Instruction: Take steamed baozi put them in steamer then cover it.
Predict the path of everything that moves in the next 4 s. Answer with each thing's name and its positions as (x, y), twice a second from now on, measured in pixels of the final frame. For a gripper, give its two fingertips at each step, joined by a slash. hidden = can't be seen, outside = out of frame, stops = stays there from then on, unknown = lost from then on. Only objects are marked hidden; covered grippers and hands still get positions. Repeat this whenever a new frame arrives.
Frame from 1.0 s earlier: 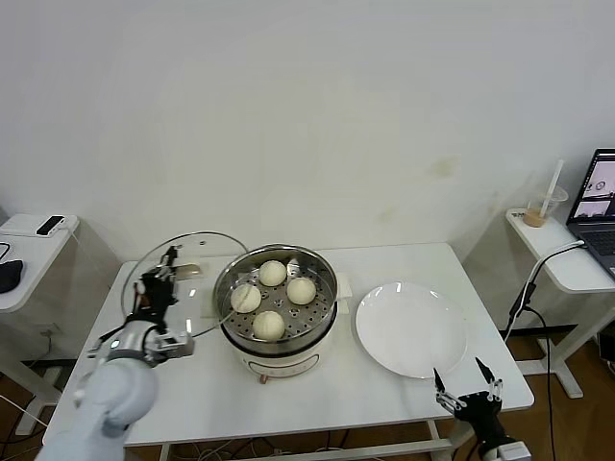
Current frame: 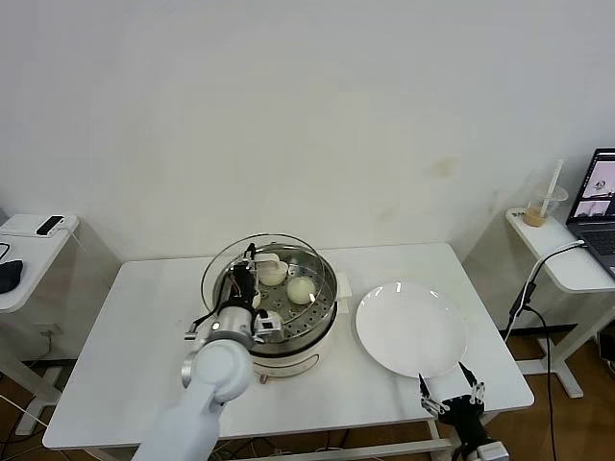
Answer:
glass lid with cream handle: (262, 282) (271, 291) stops
robot's left gripper: (251, 244)/(252, 247) (260, 252)/(261, 254) (268, 256)/(269, 259) (265, 256)/(266, 259) (259, 248)/(265, 268) (259, 254)/(270, 282) (204, 274)/(241, 297) (131, 336)/(181, 334) (124, 385)/(172, 376)
robot's right gripper: (463, 366)/(424, 375) (461, 367)/(422, 377) (459, 369)/(421, 378) (455, 369)/(417, 379) (452, 370)/(415, 381) (454, 372)/(416, 384) (447, 371)/(410, 381) (439, 368)/(402, 379) (437, 373)/(399, 384)

